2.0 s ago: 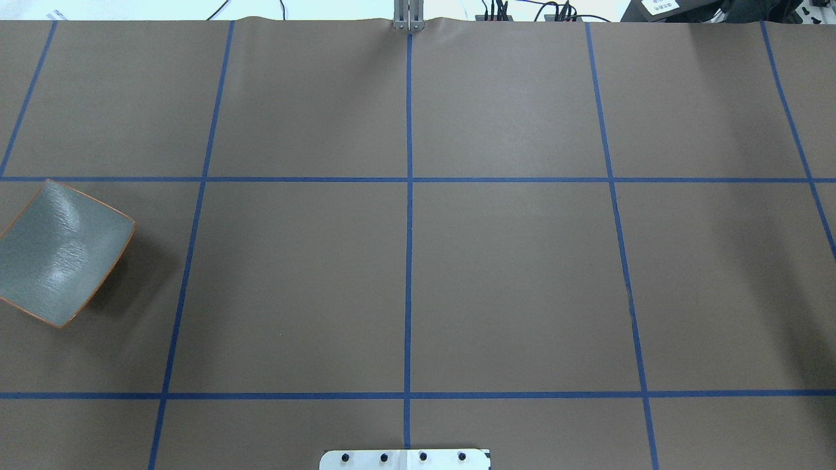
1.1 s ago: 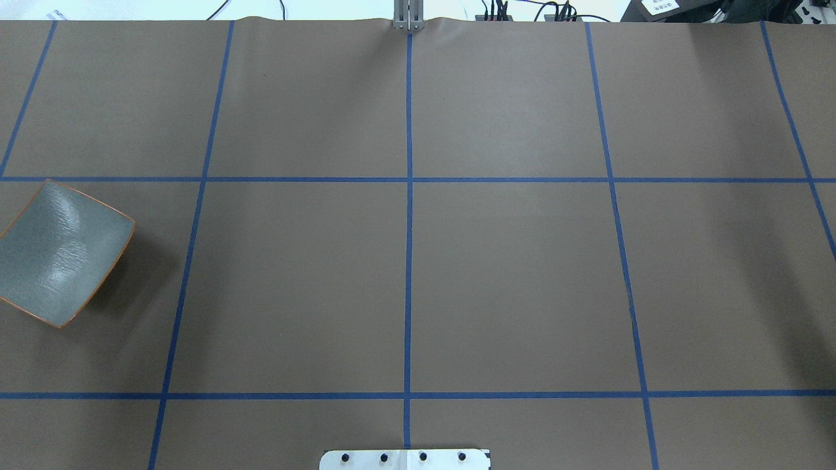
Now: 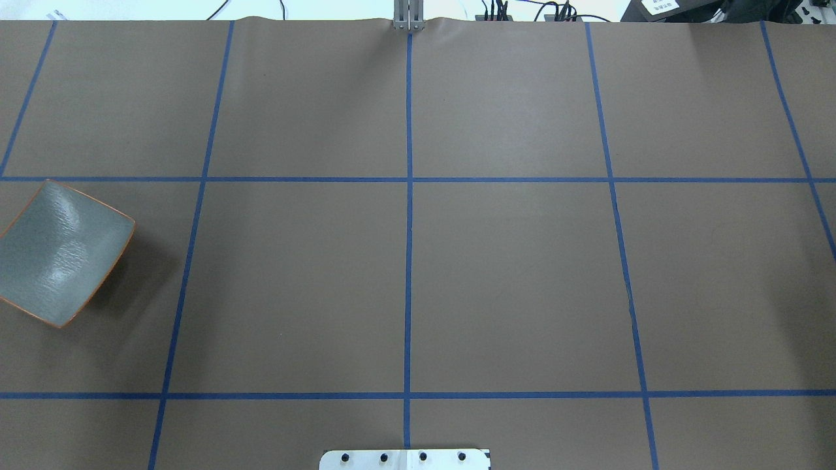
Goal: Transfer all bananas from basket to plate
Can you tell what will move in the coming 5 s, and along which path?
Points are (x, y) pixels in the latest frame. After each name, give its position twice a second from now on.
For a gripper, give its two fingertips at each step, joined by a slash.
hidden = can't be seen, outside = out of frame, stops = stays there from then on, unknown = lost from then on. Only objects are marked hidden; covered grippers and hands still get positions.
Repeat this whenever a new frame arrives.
robot's left gripper: outside outside outside outside outside outside outside outside outside outside outside/(38, 123)

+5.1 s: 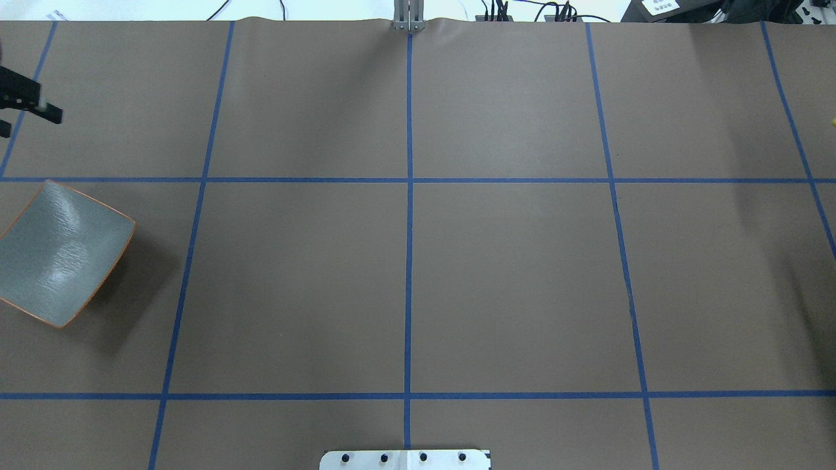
yellow banana: (835, 121) (713, 137) (567, 146) (511, 170) (464, 190) (456, 194) (453, 197) (454, 200) (452, 201) (375, 206) (225, 217)
robot's left gripper: (6, 132)/(53, 120) (160, 130)/(207, 116) (252, 120)/(297, 98) (353, 128)/(399, 105) (409, 148)/(453, 131) (428, 166)/(474, 148) (440, 172)/(483, 153) (456, 170)/(477, 161) (456, 174)/(477, 165) (391, 191)/(409, 182) (233, 199)/(249, 194)
robot's right gripper: outside (705, 153)/(718, 158) (548, 165)/(564, 172) (470, 197)/(488, 204) (451, 205)/(469, 212) (443, 205)/(462, 211) (441, 200)/(460, 206) (441, 199)/(461, 204) (459, 197)/(495, 208) (536, 197)/(573, 212) (594, 187)/(630, 201)

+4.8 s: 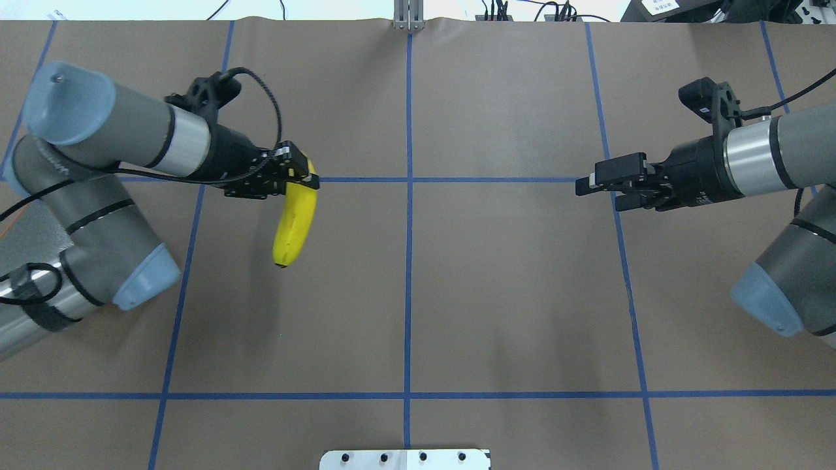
yellow banana: (297, 211) (151, 223) (80, 229) (44, 236) (51, 240) (55, 243) stops
robot's left gripper: (302, 191)/(318, 184) (156, 212)/(172, 210) (71, 213)/(91, 213) (52, 225)/(72, 225) (39, 225)/(78, 225) (31, 213)/(80, 213) (1, 207)/(51, 204) outside/(44, 204) outside/(34, 211) stops
robot's right gripper: (575, 190)/(611, 205) (602, 185)/(638, 199) (604, 184)/(640, 198) (605, 185)/(641, 199) (607, 185)/(643, 200) (629, 185)/(666, 201) (717, 188)/(756, 200) outside outside outside outside

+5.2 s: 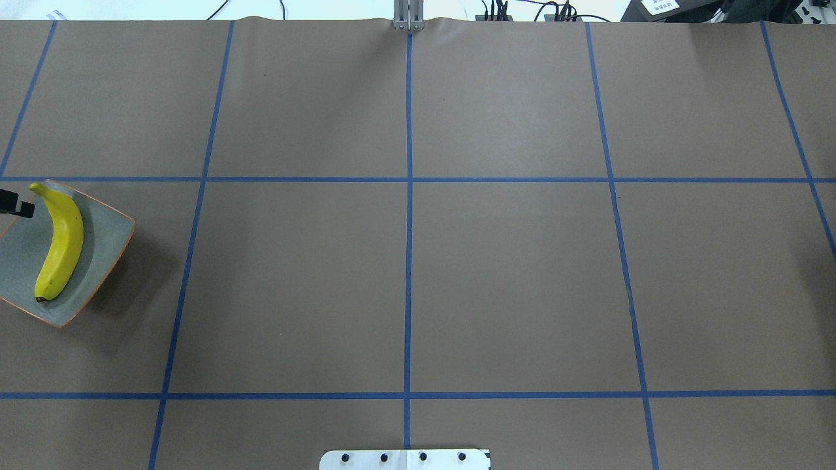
yellow banana: hidden hidden hidden hidden hidden hidden hidden hidden (709, 172) (585, 173) (506, 184)
robot's left gripper: outside/(31, 212) outside/(32, 211) outside/(31, 211) outside/(30, 209) outside/(20, 204) outside/(14, 201) outside/(18, 199) (24, 157)/(67, 149) (147, 133)/(189, 121) (254, 152)/(296, 145) (315, 167)/(358, 164)
robot's right gripper: outside outside outside outside outside outside outside outside (698, 157)/(717, 156) (542, 167)/(562, 168) (467, 187)/(488, 187)

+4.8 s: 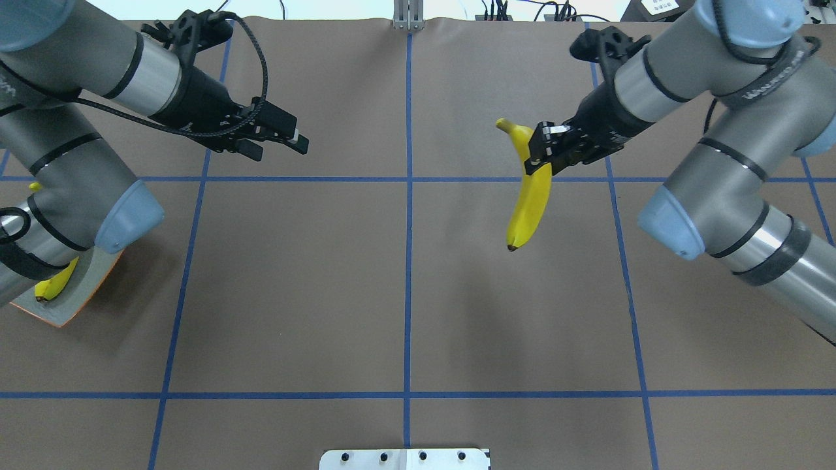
yellow banana: (532, 181) (474, 188) (420, 194) (411, 191) (406, 192) (404, 194) (404, 196) (374, 190) (303, 176) (197, 191) (113, 208)
robot's left gripper: (290, 159)/(332, 154) (338, 183)/(382, 181) (365, 208)/(411, 204) (371, 217)/(417, 214) (378, 220)/(424, 217) (382, 223)/(425, 221) (399, 229)/(419, 228) (396, 231)/(416, 228) (305, 208)/(324, 201) (183, 220)/(202, 211) (111, 233)/(131, 226)
robot's right gripper: (491, 181)/(512, 182) (444, 191)/(466, 190) (417, 180)/(438, 182) (408, 177)/(429, 179) (404, 178)/(424, 181) (401, 181)/(422, 184) (400, 182)/(421, 184) (410, 173)/(453, 180) (505, 161)/(544, 174) (575, 147)/(612, 164) (588, 146)/(626, 163)

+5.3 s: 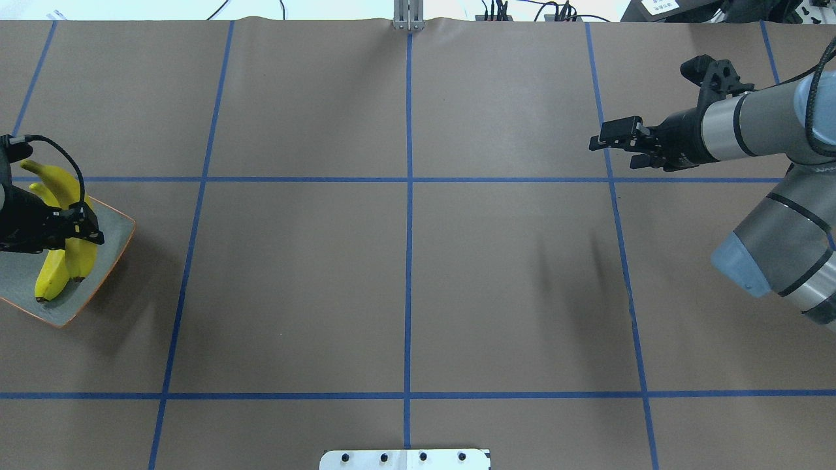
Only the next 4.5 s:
yellow banana: (76, 219) (70, 235) (72, 238) (72, 238) (75, 245) stops
robot's left gripper: (81, 245)/(102, 237) (65, 258)/(88, 255) (68, 258)/(90, 259) (66, 259)/(87, 260) (59, 256)/(94, 258) (33, 238)/(85, 241) (32, 230)/(86, 230) (40, 231)/(94, 229) (63, 235)/(115, 230) (72, 237)/(125, 232)
robot's right gripper: (590, 146)/(627, 163) (590, 146)/(627, 163) (589, 145)/(626, 162) (588, 142)/(625, 159) (588, 142)/(626, 160) (634, 149)/(672, 166) (790, 180)/(833, 187) outside outside outside

